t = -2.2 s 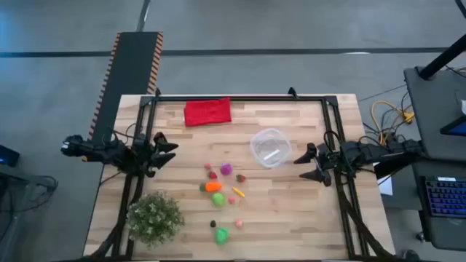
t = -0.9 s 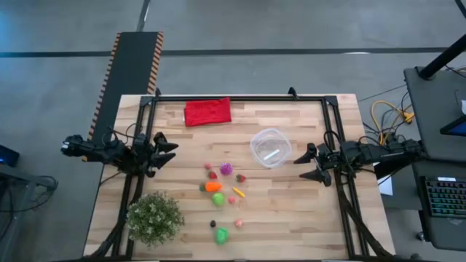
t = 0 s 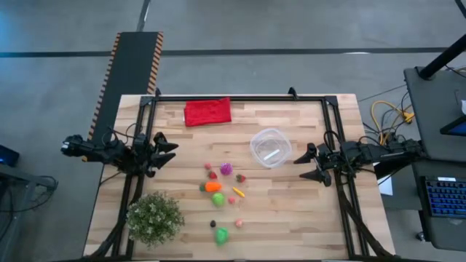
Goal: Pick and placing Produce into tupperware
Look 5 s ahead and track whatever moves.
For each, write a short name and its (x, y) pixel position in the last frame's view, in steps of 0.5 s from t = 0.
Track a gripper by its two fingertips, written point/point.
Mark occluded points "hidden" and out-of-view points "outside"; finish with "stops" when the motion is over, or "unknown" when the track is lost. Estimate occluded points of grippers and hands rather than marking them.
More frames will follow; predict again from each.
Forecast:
robot's left gripper: (177, 145)/(175, 152) (177, 145)/(175, 152) (160, 133)/(154, 139) (156, 130)/(150, 136) stops
robot's right gripper: (297, 174)/(293, 162) (301, 136)/(296, 137) (307, 120)/(301, 116) (281, 108)/(288, 101) (273, 152)/(282, 139) (258, 156)/(261, 140) (247, 174)/(246, 159) (244, 186)/(243, 174) (241, 185)/(242, 173) (241, 181)/(241, 173) (242, 175)/(243, 169)

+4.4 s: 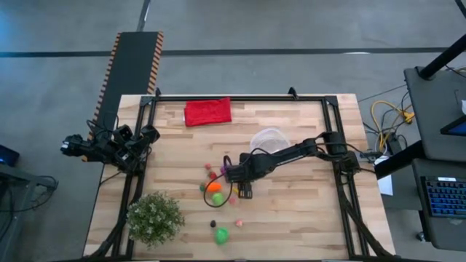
robot's right gripper: (241, 182)/(241, 173) (241, 176)/(242, 170) (259, 150)/(262, 145) (272, 142)/(277, 138) (259, 150)/(265, 142) (240, 180)/(245, 170) (236, 194)/(242, 184) (237, 191)/(244, 184) (238, 195)/(242, 189) (238, 191)/(239, 191) (245, 179)/(245, 179)

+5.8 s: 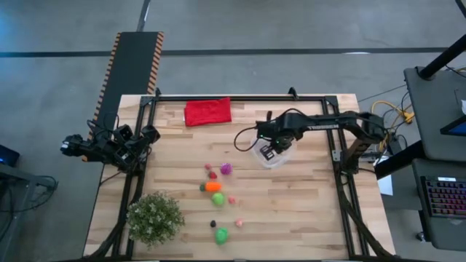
robot's right gripper: (278, 150)/(278, 150) (284, 148)/(285, 147) (261, 145)/(266, 140) (237, 169)/(239, 159) (231, 171)/(226, 159) (231, 172)/(223, 159) (229, 173)/(222, 159) (230, 175)/(224, 161) (230, 175)/(224, 161) (228, 173)/(225, 164) (233, 160)/(232, 149)

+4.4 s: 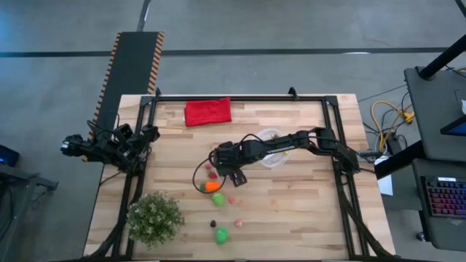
strawberry with green leaves: (276, 138) hidden (299, 134) (298, 134) hidden hidden hidden (298, 134) (298, 134) (298, 134) (304, 134)
yellow toy corn: (284, 148) (284, 148) (295, 148) (302, 147) stops
purple toy cabbage: hidden hidden (261, 148) (248, 148) (238, 148) (238, 148) (240, 148) hidden (267, 138) (263, 143) (264, 142)
clear plastic container: (271, 148) (271, 148) (283, 144) (291, 142) (291, 142) (291, 142) (291, 142) (291, 142) (291, 142) (291, 142) (295, 141)
robot's right gripper: (228, 173)/(225, 164) (226, 166)/(225, 155) (265, 145)/(267, 134) (274, 147)/(280, 137) (243, 152)/(245, 138) (237, 153)/(239, 138) (238, 154)/(241, 141) (239, 150)/(241, 140) (265, 138)/(269, 127) (261, 146)/(267, 136) (267, 146)/(271, 132)

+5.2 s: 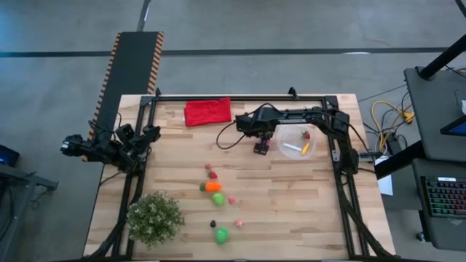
purple toy cabbage: (264, 142) (264, 142) hidden hidden hidden hidden hidden hidden hidden (301, 143) (302, 143)
robot's right gripper: (264, 145)/(268, 131) (265, 148)/(268, 135) (263, 147)/(266, 138) (262, 146)/(265, 137) (262, 145)/(265, 137) (265, 140)/(269, 131) (283, 139)/(289, 130) (294, 148)/(303, 141) (298, 152)/(307, 146) (298, 151)/(309, 144) (292, 144)/(304, 138)

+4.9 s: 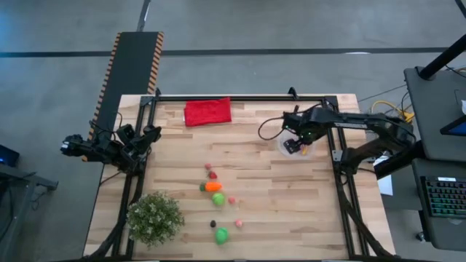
robot's left gripper: (161, 128)/(156, 133) (161, 128)/(156, 133) (155, 131)/(148, 136) (147, 129)/(139, 136) (143, 128)/(134, 134) (144, 128)/(135, 135) stops
robot's right gripper: (295, 148)/(307, 141) (273, 139)/(283, 131) (242, 156)/(249, 147) (214, 162)/(220, 153) (208, 166)/(214, 157) (206, 168)/(212, 159) (207, 169)/(211, 161) (208, 172)/(209, 165) (208, 170)/(209, 166) (209, 168)/(210, 165) (227, 152)/(228, 149)

